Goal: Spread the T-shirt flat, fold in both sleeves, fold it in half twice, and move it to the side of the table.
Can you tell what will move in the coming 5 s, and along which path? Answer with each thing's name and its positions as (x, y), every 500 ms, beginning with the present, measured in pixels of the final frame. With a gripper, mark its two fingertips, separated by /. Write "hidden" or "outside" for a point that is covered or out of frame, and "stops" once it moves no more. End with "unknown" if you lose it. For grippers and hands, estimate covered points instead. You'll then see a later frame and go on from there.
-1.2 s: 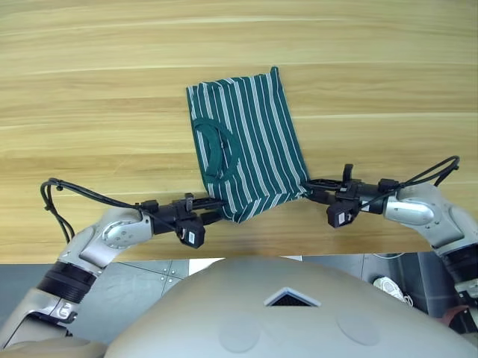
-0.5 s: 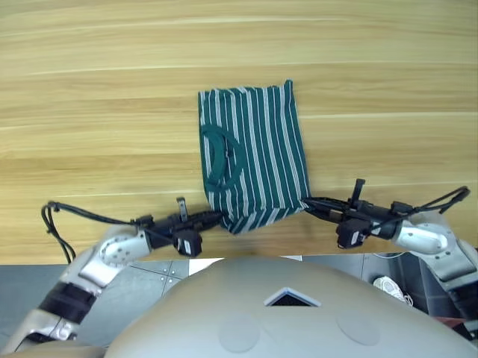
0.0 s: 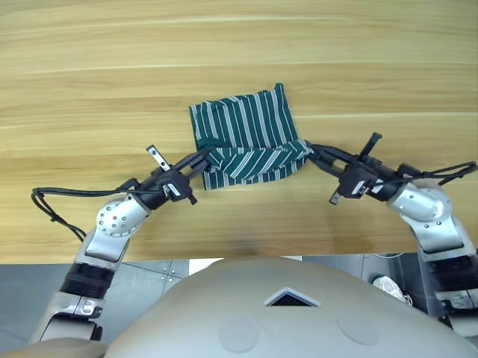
green striped T-shirt: (247, 139) (247, 114) (246, 108) (247, 106) (245, 103) (241, 100) (239, 98) (238, 98) (236, 93) (236, 93) (232, 86)
left gripper: (214, 148)/(216, 152) (209, 112)/(211, 116) (189, 100)/(202, 112) (207, 73)/(225, 99) (238, 62)/(251, 91) (242, 60)/(249, 85) (211, 14)/(222, 45) (262, 42)/(268, 72) (215, 47)/(225, 75) (203, 22)/(222, 51) (226, 72)/(235, 98)
right gripper: (305, 144)/(304, 149) (298, 77)/(296, 83) (280, 43)/(268, 64) (287, 51)/(267, 79) (293, 69)/(275, 96) (284, 74)/(270, 100) (282, 75)/(268, 102) (280, 73)/(267, 100) (279, 73)/(265, 99) (284, 58)/(264, 87) (290, 24)/(272, 55)

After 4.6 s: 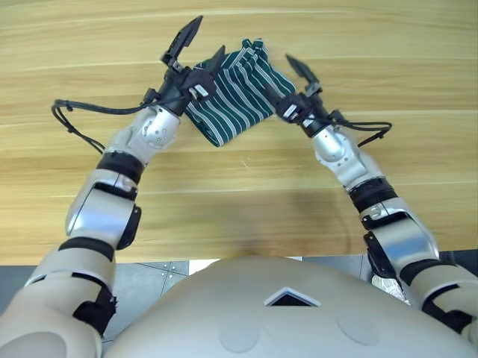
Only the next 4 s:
green striped T-shirt: (236, 93) (231, 84) (223, 90) (244, 79) (356, 69) (424, 87) (408, 81) (423, 87) (432, 91)
left gripper: (202, 16)/(224, 45) (232, 87)/(238, 112) (218, 87)/(234, 113) (164, 65)/(198, 87) (75, 62)/(124, 68) (74, 107)/(118, 108) (68, 116)/(112, 114) (78, 118)/(120, 118) (84, 120)/(125, 120)
right gripper: (285, 54)/(264, 84) (291, 16)/(274, 48) (267, 3)/(248, 35) (278, 32)/(265, 55) (403, 68)/(392, 77) (437, 78)/(425, 85) (351, 49)/(320, 51) (402, 67)/(377, 72) (432, 78)/(412, 84)

